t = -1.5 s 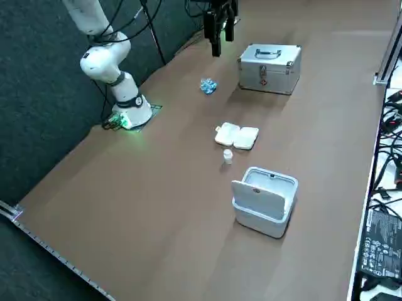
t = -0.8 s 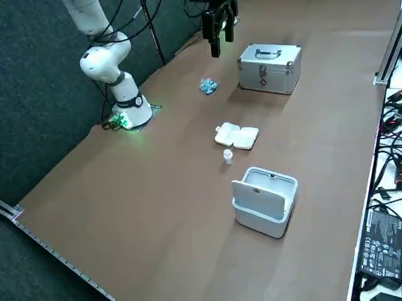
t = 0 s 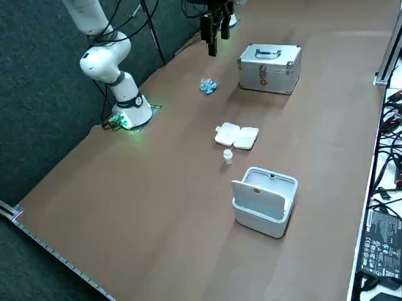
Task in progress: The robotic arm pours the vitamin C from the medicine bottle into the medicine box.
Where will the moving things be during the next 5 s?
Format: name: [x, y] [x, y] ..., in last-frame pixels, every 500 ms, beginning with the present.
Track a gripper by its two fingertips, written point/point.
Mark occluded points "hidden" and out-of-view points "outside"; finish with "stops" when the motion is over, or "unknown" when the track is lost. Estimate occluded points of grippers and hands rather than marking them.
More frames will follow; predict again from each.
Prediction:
black two-finger gripper: [213, 55]/[225, 39] [216, 69]/[221, 51] [220, 82]/[217, 64] [221, 97]/[214, 79] [221, 114]/[210, 96] [218, 132]/[205, 115] [218, 145]/[203, 130] [220, 153]/[204, 139] [220, 156]/[204, 143] [220, 160]/[205, 146] [221, 164]/[206, 150]

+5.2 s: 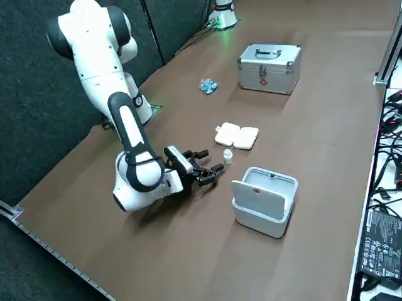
black two-finger gripper: [222, 167]/[207, 152] [224, 166]/[209, 152] [226, 165]/[211, 152] [229, 164]/[213, 152] [232, 163]/[217, 151] [235, 162]/[220, 150] [238, 161]/[224, 150] [240, 160]/[225, 150] [241, 160]/[226, 149] stops

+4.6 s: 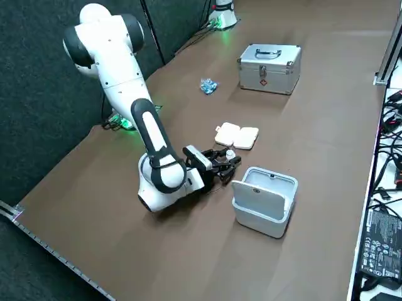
small white medicine bottle: [231, 157] [230, 156] [230, 155] [229, 154] [236, 149] [242, 145] [245, 142] [245, 139] [243, 132] [241, 127] [242, 127]
black two-finger gripper: [240, 159]/[229, 150] [240, 157]/[229, 149] [239, 156]/[229, 148] [239, 155]/[229, 147] [244, 152]/[235, 143] [249, 148]/[242, 139] [252, 145]/[245, 136] [253, 141]/[245, 133] [251, 135]/[242, 128] stops

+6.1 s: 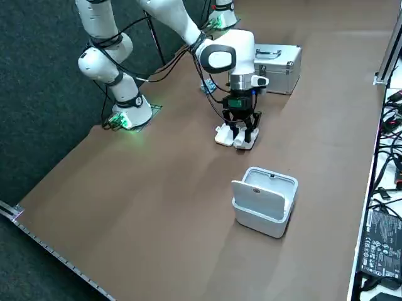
small white medicine bottle: [240, 137] [241, 134] [240, 134] [239, 138] [237, 137] [234, 136] [230, 136] [225, 137] [219, 139] [217, 140] [219, 147]
black two-finger gripper: [248, 141]/[236, 136] [249, 137]/[237, 133] [248, 137]/[236, 133] [248, 141]/[236, 136] [245, 140]/[235, 134] [243, 138]/[234, 131] [239, 138]/[231, 131] [233, 140]/[224, 132] [228, 141]/[218, 133] [227, 142]/[217, 134] [228, 149]/[218, 141]

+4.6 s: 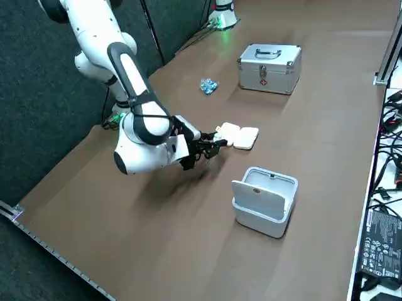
small white medicine bottle: [217, 140] [219, 149] [221, 155] [221, 157] stops
black two-finger gripper: [227, 142]/[217, 134] [228, 150]/[218, 142] [230, 155]/[219, 147] [232, 154]/[218, 143] [234, 153]/[218, 140] [234, 140]/[220, 125] [233, 126]/[221, 110] [234, 114]/[226, 96] [234, 102]/[232, 82] [226, 83]/[231, 64] [218, 68]/[227, 50]

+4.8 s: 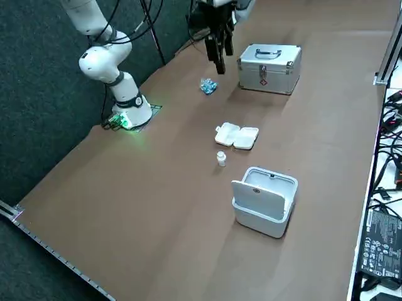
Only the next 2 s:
black two-finger gripper: [222, 73]/[230, 55] [215, 63]/[225, 46] [209, 54]/[221, 38] [211, 50]/[224, 33] [213, 46]/[226, 31]

